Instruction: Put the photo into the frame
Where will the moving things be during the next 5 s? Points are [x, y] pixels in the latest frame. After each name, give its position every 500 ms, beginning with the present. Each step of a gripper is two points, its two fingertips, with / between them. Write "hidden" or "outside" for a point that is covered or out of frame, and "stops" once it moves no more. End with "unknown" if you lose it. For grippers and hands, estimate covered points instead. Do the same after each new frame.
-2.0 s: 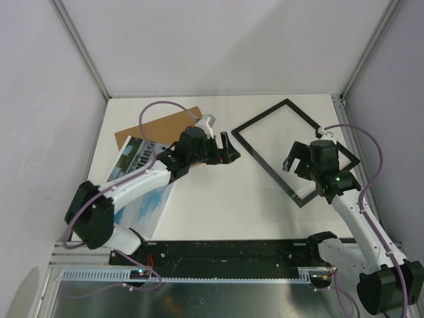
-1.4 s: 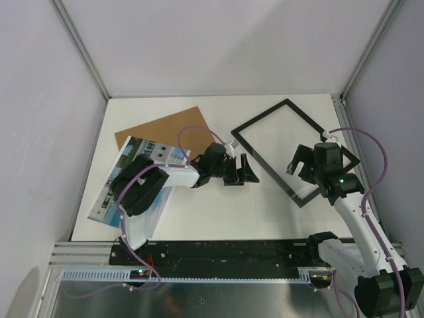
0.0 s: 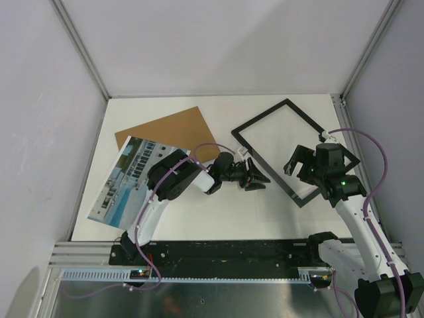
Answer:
black and wood picture frame: [295, 150] [295, 150] [295, 150] [295, 150] [295, 150] [292, 150] [282, 153] [279, 158] [272, 149] [248, 128] [237, 126]
clear glazing sheet: [288, 183] [268, 170] [246, 156] [224, 142] [170, 115] [156, 109] [154, 109] [153, 107] [152, 107] [147, 108] [147, 107]
robot's left gripper: [266, 187]/[270, 181] [270, 185]/[270, 185] [248, 165]/[248, 165] [208, 139]/[208, 139] [167, 121]/[167, 121] [157, 123]/[157, 123] [156, 121]/[156, 121] [156, 118]/[156, 118] [155, 119]/[155, 119] [151, 121]/[151, 121] [150, 119]/[150, 119]
robot's right gripper: [286, 167]/[307, 175] [286, 167]/[307, 175] [283, 164]/[304, 172] [280, 160]/[300, 167] [265, 167]/[284, 167] [257, 176]/[272, 172] [248, 173]/[257, 171] [248, 176]/[251, 175] [241, 155]/[244, 155] [228, 118]/[231, 119] [235, 106]/[236, 109]

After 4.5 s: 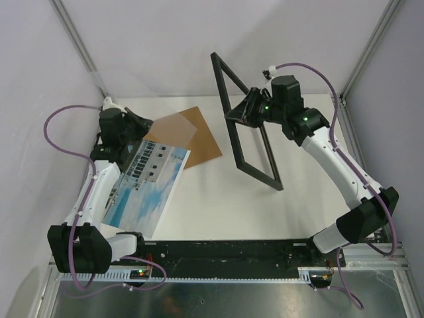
black and wood picture frame: [247, 128] [237, 127] [237, 136] [245, 140] [258, 149] [260, 164] [259, 172] [260, 174] [257, 171] [251, 168] [249, 167]
clear glazing sheet: [147, 108] [147, 107] [148, 107] [150, 108] [152, 109] [163, 111] [170, 111] [176, 110] [185, 114] [195, 120] [203, 126]
photo of building and sky: [139, 185] [139, 185] [139, 185] [139, 185] [139, 185] [139, 185] [139, 185] [139, 185] [134, 184] [127, 182] [124, 182]
brown backing board: [168, 144] [168, 144] [168, 144] [168, 144] [168, 144] [168, 144] [168, 144] [168, 144] [164, 144] [158, 144] [156, 144]
robot's left gripper: [151, 121]/[151, 121] [150, 119]/[150, 119] [150, 119]/[150, 119] [152, 120]/[152, 120] [153, 120]/[153, 120] [162, 122]/[162, 122] [169, 124]/[169, 124] [171, 119]/[171, 119] [176, 110]/[176, 110] [185, 117]/[185, 117] [189, 121]/[189, 121]
robot's right gripper: [228, 116]/[230, 118] [236, 107]/[236, 110] [241, 115]/[241, 118] [255, 113]/[254, 122] [275, 138]/[278, 144] [288, 170]/[293, 175] [294, 183]/[303, 190] [298, 180]/[309, 187] [299, 169]/[304, 170] [292, 164]/[297, 164] [287, 164]/[294, 164]

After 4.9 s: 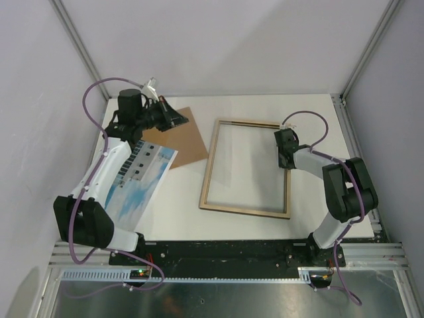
clear glazing sheet: [200, 124] [213, 134] [238, 152] [244, 158] [248, 162] [249, 163] stops
robot's left gripper: [188, 120]/[188, 120] [197, 126]/[197, 126] [218, 138]/[218, 138] [228, 145]/[228, 145] [229, 146]/[229, 146] [232, 146]/[232, 146] [231, 148]/[231, 148] [231, 149]/[231, 149] [233, 150]/[233, 150] stops
robot's right gripper: [287, 164]/[291, 164] [289, 157]/[305, 162] [303, 158]/[309, 163] [299, 168]/[302, 171] [296, 171]/[299, 173] [296, 171]/[298, 172] [296, 171]/[297, 172] stops

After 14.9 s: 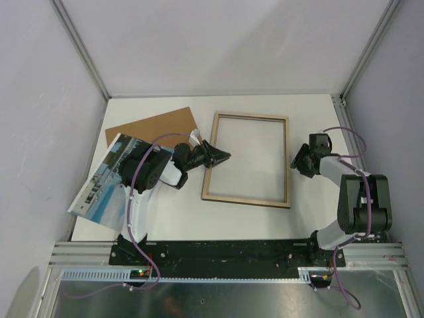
robot's left gripper: [229, 156]/[231, 154] [229, 159]/[231, 157] [230, 159]/[232, 157] [230, 160]/[233, 157] [230, 160]/[233, 158] [230, 160]/[233, 158] [229, 161]/[233, 158] [224, 160]/[229, 156] [216, 155]/[221, 151] [204, 152]/[211, 148] [206, 154]/[214, 151]
robot's right gripper: [291, 166]/[300, 171] [269, 156]/[284, 161] [242, 163]/[258, 164] [220, 174]/[239, 172] [210, 179]/[231, 174] [214, 179]/[235, 174] [214, 179]/[235, 174] [216, 178]/[237, 173] [217, 179]/[238, 174] [216, 179]/[237, 175] [249, 136]/[272, 141]

